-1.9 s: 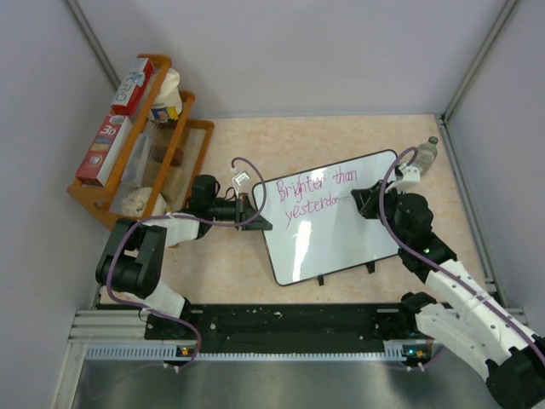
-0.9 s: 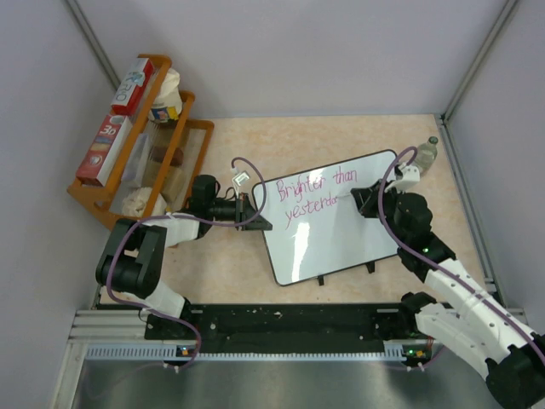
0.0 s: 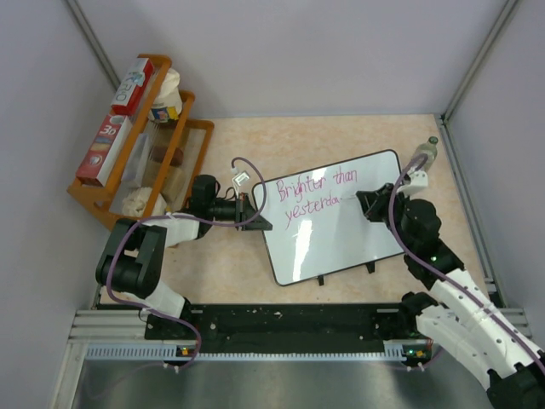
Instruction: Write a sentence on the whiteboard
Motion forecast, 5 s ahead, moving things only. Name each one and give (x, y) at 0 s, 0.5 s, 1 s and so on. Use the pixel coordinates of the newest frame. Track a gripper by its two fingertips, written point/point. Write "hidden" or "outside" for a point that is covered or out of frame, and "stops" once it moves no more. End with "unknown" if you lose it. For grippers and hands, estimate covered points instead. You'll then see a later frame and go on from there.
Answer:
white marker with pink cap: (369, 195) (368, 191) (368, 193) (367, 198) (366, 203) (365, 209) (363, 216) (359, 232) (356, 249) (351, 263) (344, 274)
robot's left gripper: (271, 227)/(272, 227) (271, 227)/(272, 227) (271, 227)/(272, 227) (271, 227)/(271, 227) (271, 227)/(271, 227) (271, 227)/(271, 227) (270, 227)/(272, 230) (259, 213)/(271, 225) (231, 196)/(253, 204) (209, 190)/(235, 190) (204, 189)/(230, 186)
robot's right gripper: (360, 191)/(361, 191) (358, 187)/(359, 188) (358, 187)/(359, 188) (358, 194)/(359, 194) (354, 202)/(356, 202) (353, 208)/(355, 208) (353, 210)/(355, 210) (350, 215)/(352, 215) (343, 242)/(344, 242) (340, 271)/(341, 272) (340, 274)/(341, 275)

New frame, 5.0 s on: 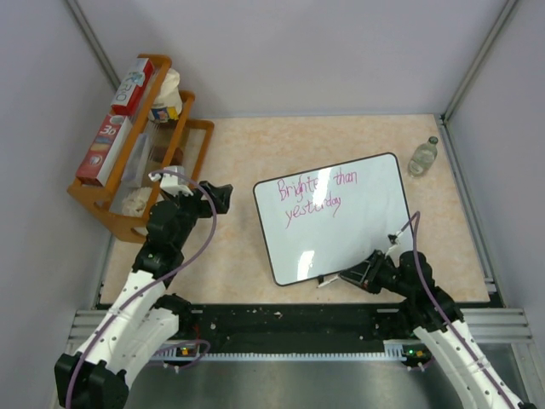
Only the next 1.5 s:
white marker with pink cap: (344, 275) (346, 295) (347, 308) (347, 308)
robot's right gripper: (340, 273)/(342, 275) (340, 263)/(354, 275) (346, 240)/(367, 246) (353, 203)/(381, 205)

